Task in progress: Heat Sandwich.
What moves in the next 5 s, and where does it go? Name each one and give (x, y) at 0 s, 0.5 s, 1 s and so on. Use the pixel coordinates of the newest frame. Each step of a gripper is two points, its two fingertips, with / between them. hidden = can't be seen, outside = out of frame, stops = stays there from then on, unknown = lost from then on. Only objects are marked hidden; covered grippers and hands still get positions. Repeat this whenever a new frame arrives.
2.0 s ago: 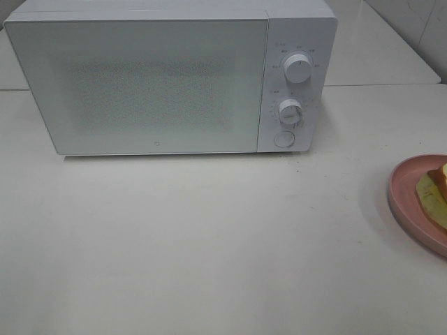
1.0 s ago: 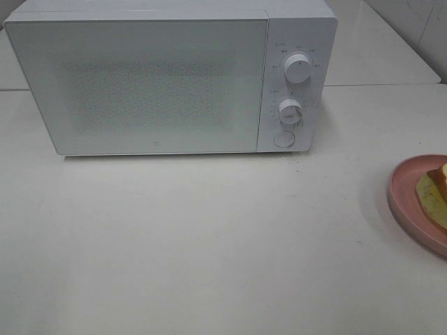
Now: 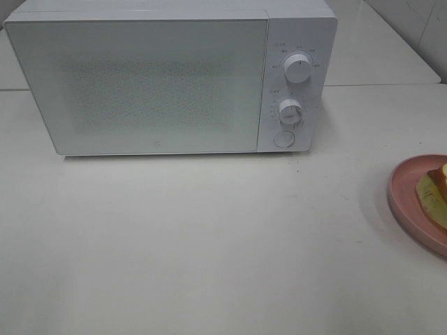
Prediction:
black robot gripper: outside outside (439, 106)/(443, 105) (418, 85)/(422, 84) (355, 117)/(360, 117) (319, 132)/(324, 132) (299, 154)/(304, 154) (301, 154)/(305, 154) (308, 153)/(310, 155) (314, 156)/(316, 158) (320, 159)/(321, 162)

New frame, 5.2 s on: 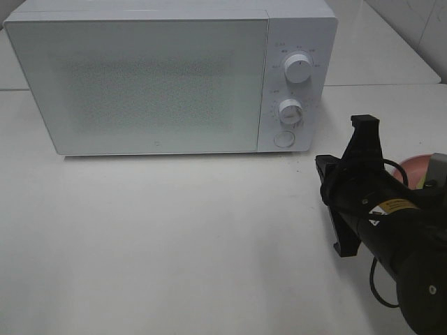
white microwave door: (147, 88) (147, 88) (147, 88) (147, 88) (147, 88) (147, 88) (147, 88) (147, 88) (139, 105) (105, 140) (84, 155)
black robot gripper: (323, 160)/(323, 164) (311, 152)/(311, 156) (299, 144)/(299, 148) (288, 138)/(288, 142) (288, 138)/(288, 142) (287, 138)/(287, 142) (285, 137)/(285, 141) (282, 136)/(282, 141) stops

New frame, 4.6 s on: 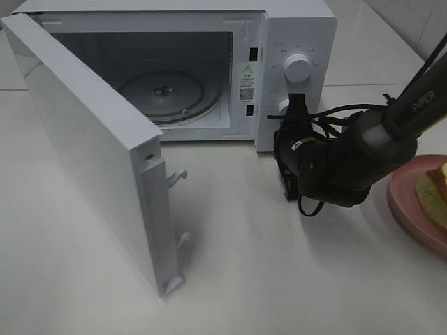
white microwave door: (96, 147) (81, 156) stops
black robot gripper: (281, 135)/(281, 140) (281, 135)/(281, 140) (281, 135)/(281, 140) (283, 135)/(284, 139) (288, 162)/(294, 165) (294, 190)/(305, 192) (316, 211)/(337, 207) (352, 217)/(391, 206) (380, 210)/(435, 197) (380, 210)/(441, 196) (375, 212)/(439, 198)

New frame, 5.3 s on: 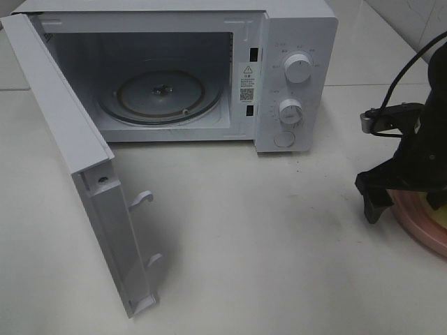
pink plate: (440, 206) (440, 206) (440, 206) (441, 207) (445, 208) (446, 208) (446, 207) (446, 206) (446, 213) (435, 222) (415, 229)
black robot gripper: (372, 223)/(434, 209) (370, 231)/(430, 218) (381, 232)/(418, 221) (398, 228)/(406, 220) (413, 228)/(421, 220) (419, 230)/(427, 221) (415, 233)/(423, 223) (411, 237)/(419, 226) (409, 253)/(417, 241) (399, 270)/(406, 257) (381, 280)/(386, 268)

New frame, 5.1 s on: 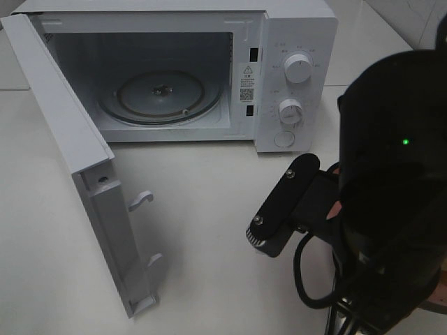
pink plate: (411, 230) (362, 199) (310, 187) (268, 182) (249, 174) (238, 162) (234, 161) (230, 157) (217, 151) (196, 149) (183, 141)
sandwich: hidden (358, 171) (316, 167) (274, 164) (252, 157) (236, 144) (231, 145) (227, 142) (216, 136) (197, 135) (184, 126)
black robot gripper: (377, 283)/(382, 270) (359, 259)/(361, 246) (330, 245)/(332, 232) (305, 236)/(307, 222) (293, 222)/(295, 209) (288, 201)/(291, 188) (290, 194)/(293, 181) (289, 186)/(292, 174) (273, 180)/(276, 168) (245, 177)/(248, 165) (228, 166)/(231, 155)

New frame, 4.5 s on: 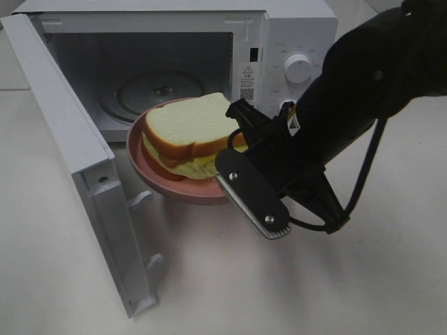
pink plate: (197, 150) (184, 141) (172, 133) (164, 123) (159, 114) (155, 102) (154, 94) (158, 94) (161, 94) stops
sandwich: (198, 135) (185, 127) (172, 118) (164, 110) (158, 102) (155, 93) (154, 86) (158, 85) (161, 87) stops
black robot gripper: (247, 178)/(249, 166) (230, 167)/(232, 156) (213, 156)/(215, 146) (201, 146)/(203, 136) (192, 136)/(193, 126) (184, 124)/(186, 115) (179, 116)/(180, 107) (180, 116)/(182, 107) (181, 117)/(183, 108) (179, 122)/(182, 104) (178, 128)/(182, 100)

